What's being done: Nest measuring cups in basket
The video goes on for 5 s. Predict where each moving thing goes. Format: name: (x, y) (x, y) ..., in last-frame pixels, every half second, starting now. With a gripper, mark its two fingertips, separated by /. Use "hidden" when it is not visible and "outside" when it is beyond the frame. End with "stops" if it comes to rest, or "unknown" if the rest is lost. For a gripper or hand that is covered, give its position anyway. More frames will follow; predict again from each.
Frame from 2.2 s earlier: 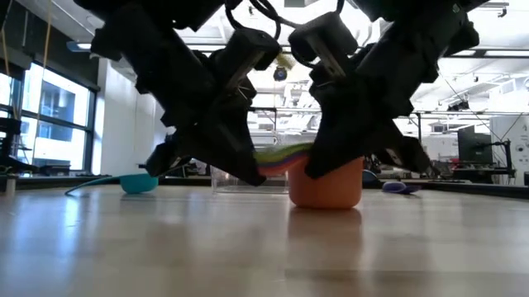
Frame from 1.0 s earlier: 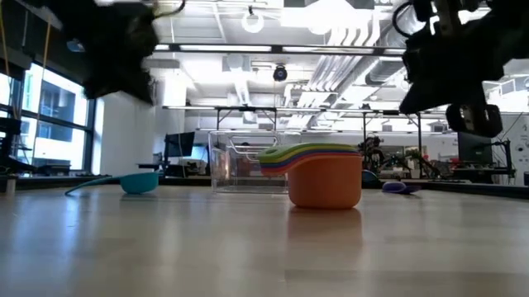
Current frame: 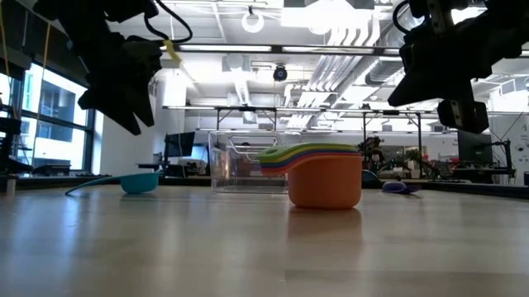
teal measuring cup: (131, 183) (131, 183) (127, 176) (124, 169) (133, 159) (195, 137) (257, 115) (299, 112) (310, 139) (313, 151) (312, 151)
robot's left gripper: (140, 133)/(152, 125) (138, 154)/(147, 151) (139, 182)/(146, 183) (139, 189)/(140, 189) (148, 152)/(149, 152) (236, 25)/(236, 25) (320, 69)/(320, 68) (328, 106)/(330, 105) (327, 111)/(330, 108) (319, 112)/(330, 103) (277, 123)/(278, 123)
robot's right gripper: (391, 103)/(391, 103) (390, 103)/(390, 103) (390, 103)/(390, 103) (388, 103)/(388, 103) (387, 102)/(387, 102) (387, 102)/(387, 102) (363, 61)/(363, 61) (368, 44)/(368, 44) (368, 46)/(368, 46) stops

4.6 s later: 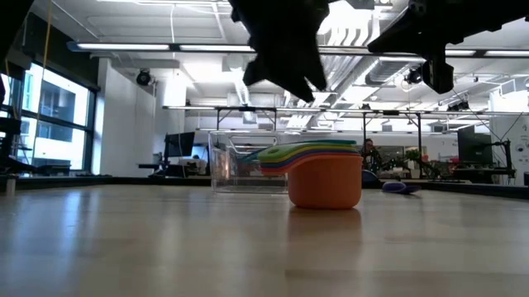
robot's left gripper: (312, 102)/(322, 93) (271, 140)/(271, 140) (267, 154)/(267, 154) (265, 146)/(265, 146) (272, 105)/(272, 105) (264, 154)/(264, 154) (261, 145)/(261, 145) outside outside outside outside
robot's right gripper: (368, 47)/(368, 48) (369, 50)/(369, 50) (369, 52)/(369, 52) (369, 52)/(369, 52) (369, 52)/(369, 52) (370, 56)/(370, 56) (370, 57)/(370, 57) (387, 85)/(387, 85) (411, 167)/(434, 176) (405, 177)/(426, 193) (401, 182)/(419, 198)

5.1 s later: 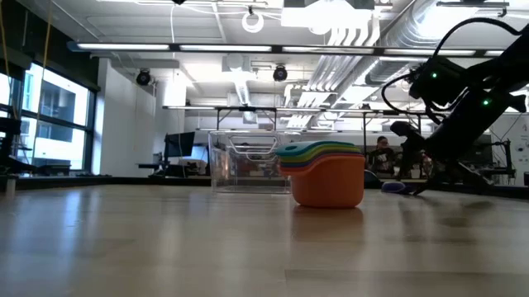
purple measuring cup: (397, 188) (392, 182) (324, 72) (336, 102) (333, 124) (342, 145) stops
robot's left gripper: outside outside outside outside outside outside outside outside outside (232, 160)/(232, 160) (249, 187)/(249, 187)
robot's right gripper: (404, 186)/(419, 199) (410, 190)/(411, 191) (367, 83)/(367, 83) (393, 89)/(393, 89) (396, 106)/(396, 106) (412, 119)/(409, 111) (421, 81)/(422, 81) (378, 151)/(378, 152) (387, 173)/(387, 173) (406, 170)/(406, 170) (409, 148)/(409, 148)

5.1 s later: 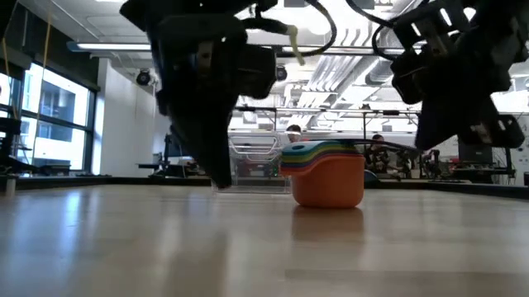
teal measuring cup: (320, 153) (320, 153) (320, 153) (320, 153) (317, 153) (306, 153) stops
purple measuring cup: (343, 148) (342, 148) (333, 147) (327, 147) (320, 147) (308, 147) stops
orange measuring cup with nested colorful cups: (325, 175) (325, 175) (325, 175) (325, 175) (319, 175) (305, 175) stops
robot's left gripper: (227, 186)/(227, 186) (262, 173)/(262, 173) (296, 155)/(296, 155) (244, 145)/(244, 145) (274, 181)/(274, 181) (274, 178)/(274, 178) (218, 131)/(218, 131) (200, 86)/(200, 86) stops
robot's right gripper: (417, 148)/(417, 148) (394, 169)/(394, 169) (352, 157)/(352, 157) (368, 154)/(368, 154) (338, 166)/(338, 166) (357, 173)/(357, 173) (446, 154)/(446, 154) (398, 85)/(403, 98) (392, 86)/(419, 147) (332, 120)/(366, 183) (300, 124)/(333, 185)

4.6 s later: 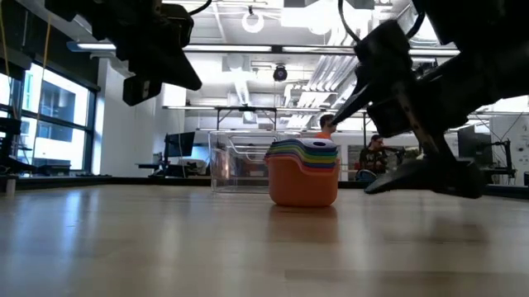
teal measuring cup: (304, 153) (304, 153) (304, 153) (304, 153) (304, 153) (305, 151) (304, 125) (264, 42) (250, 67) (250, 112) (250, 155)
purple measuring cup: (305, 147) (305, 147) (305, 147) (305, 147) (305, 147) (305, 145) (304, 119) (264, 38) (251, 64) (250, 110) (250, 153)
orange measuring cup with nested colorful cups: (303, 175) (303, 175) (303, 175) (303, 175) (302, 175) (306, 173) (303, 151) (262, 60) (249, 78) (249, 121) (250, 163)
robot's left gripper: (199, 87)/(199, 87) (199, 87)/(199, 87) (199, 87)/(199, 87) (201, 88)/(201, 88) (201, 88)/(201, 88) (201, 88)/(201, 88) (200, 85)/(200, 85) (200, 10)/(200, 10) outside outside outside
robot's right gripper: (330, 128)/(365, 189) (291, 134)/(325, 195) (275, 132)/(304, 188) (262, 127)/(293, 184) (266, 138)/(296, 189) (273, 151)/(290, 179) (275, 139)/(282, 154) (249, 9)/(250, 21) (223, 61)/(225, 68) (222, 124)/(225, 130) (223, 144)/(225, 149)

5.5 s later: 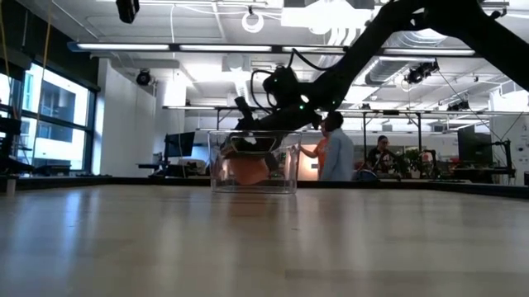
clear plastic basket: (255, 162) (255, 162) (255, 162) (261, 162) (266, 162) stops
robot's right gripper: (221, 148)/(224, 154) (221, 148)/(228, 162) (221, 148)/(231, 164) (230, 147)/(244, 159) (236, 152)/(252, 163) (244, 147)/(262, 157) (276, 127)/(294, 135) (303, 47)/(312, 69) outside outside outside

